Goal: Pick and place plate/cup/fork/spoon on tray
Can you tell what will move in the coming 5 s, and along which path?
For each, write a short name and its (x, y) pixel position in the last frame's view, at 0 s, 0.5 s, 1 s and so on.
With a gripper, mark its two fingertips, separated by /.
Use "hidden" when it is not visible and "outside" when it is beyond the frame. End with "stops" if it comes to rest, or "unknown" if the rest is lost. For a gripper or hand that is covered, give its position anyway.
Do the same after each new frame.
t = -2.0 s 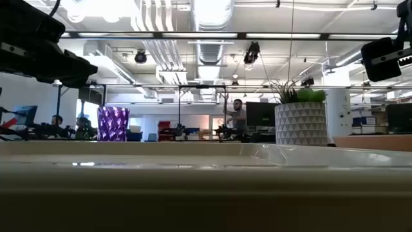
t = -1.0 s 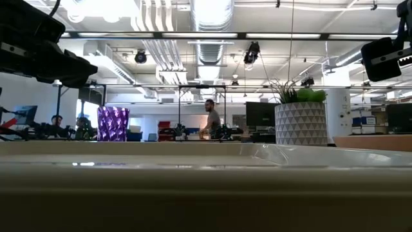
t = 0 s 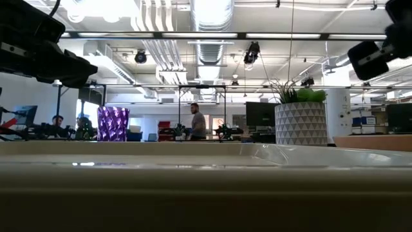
robot's left gripper: (94, 73)/(94, 73) (94, 72)/(94, 72) (101, 22)/(101, 22) outside (101, 2)/(101, 2) outside outside outside outside outside outside
robot's right gripper: (392, 56)/(391, 56) (309, 55)/(309, 55) (309, 51)/(309, 51) (309, 51)/(309, 51) (311, 45)/(311, 45) outside (329, 37)/(330, 43) (356, 93)/(355, 97) (395, 133)/(393, 137) (409, 155)/(407, 159) (404, 175)/(402, 180)

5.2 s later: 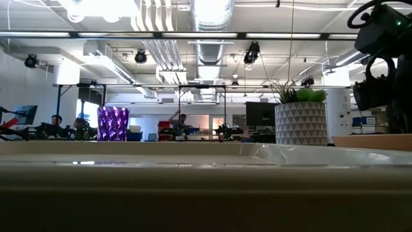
cream serving tray: (206, 186) (180, 186) (180, 186) (180, 186) (180, 186) (181, 186) (184, 187) (184, 187) (187, 187) (199, 187) (205, 184)
orange plate: (393, 144) (328, 72) (269, 3) (211, 53) (153, 104) (107, 145) (109, 143) (108, 139) (110, 138) (130, 138) (194, 137)
robot's right gripper: (406, 183)/(404, 186) (317, 112)/(317, 112) (252, 44)/(252, 44) (146, 99)/(146, 100) (139, 156)/(139, 156) (143, 147)/(143, 147) (138, 142)/(141, 145) (162, 108)/(166, 111) (218, 167)/(218, 167) (251, 182)/(251, 182) (290, 152)/(290, 152)

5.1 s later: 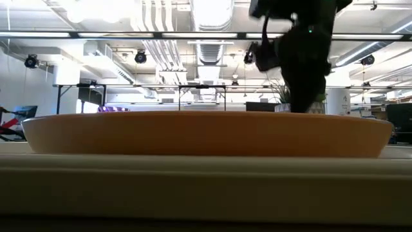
cream serving tray: (206, 183) (206, 183) (206, 183) (206, 179) (206, 179) (206, 179) (206, 178) (206, 176) stops
orange plate: (207, 137) (214, 137) (221, 137) (276, 137) (286, 137) (286, 137) (286, 137) (284, 137) stops
robot's left gripper: outside outside outside outside outside outside outside outside outside outside (125, 23)/(126, 23)
robot's right gripper: (279, 140)/(279, 140) (299, 163)/(299, 163) (326, 185)/(326, 185) (361, 169)/(361, 169) (404, 113)/(404, 113) outside outside outside outside (361, 29)/(361, 30) outside

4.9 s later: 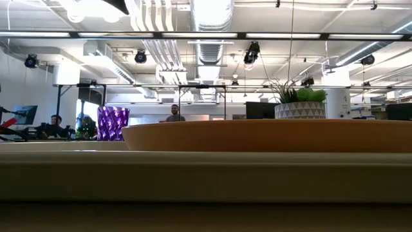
purple faceted cup: (113, 126) (113, 126) (113, 126) (113, 126) (113, 126) (113, 126) (113, 110) (114, 91) (114, 71) (113, 82) (112, 93)
robot's left gripper: (127, 15)/(127, 15) (131, 42)/(136, 43) (122, 48)/(126, 49) (107, 72)/(110, 73) (113, 91)/(116, 91) (113, 110)/(114, 112) (110, 108)/(110, 108) (113, 48)/(113, 48) (111, 50)/(111, 50) (101, 53)/(101, 53) (108, 72)/(108, 72)

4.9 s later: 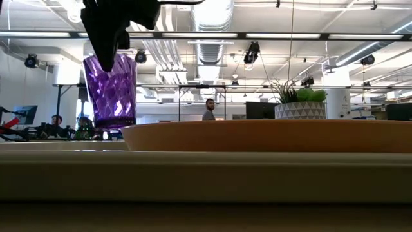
orange plate: (281, 137) (281, 137) (281, 137) (281, 137) (281, 137) (281, 137) (281, 137) (281, 137) (281, 137) (263, 137) (174, 137)
purple faceted cup: (112, 92) (111, 101) (109, 110) (113, 114) (114, 115) stops
robot's left gripper: (108, 69)/(108, 69) (106, 77)/(106, 77) (105, 87)/(105, 87) (109, 87)/(108, 86) (120, 75)/(117, 70) (163, 7)/(164, 0) outside outside outside outside outside
robot's right gripper: outside outside outside outside outside outside (337, 94)/(337, 94) (356, 161)/(356, 162) (361, 165)/(361, 166) (353, 190)/(353, 190) (270, 150)/(270, 150)

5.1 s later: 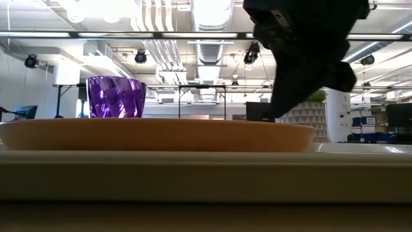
robot's right gripper: (259, 140)/(260, 140) (251, 116)/(252, 116) (207, 108)/(213, 111) (190, 125)/(196, 128) (165, 133)/(172, 134) (168, 135)/(175, 136) (168, 133)/(175, 135) (164, 141)/(172, 143) (162, 150)/(170, 153) (167, 159)/(175, 162) (173, 163)/(181, 165)

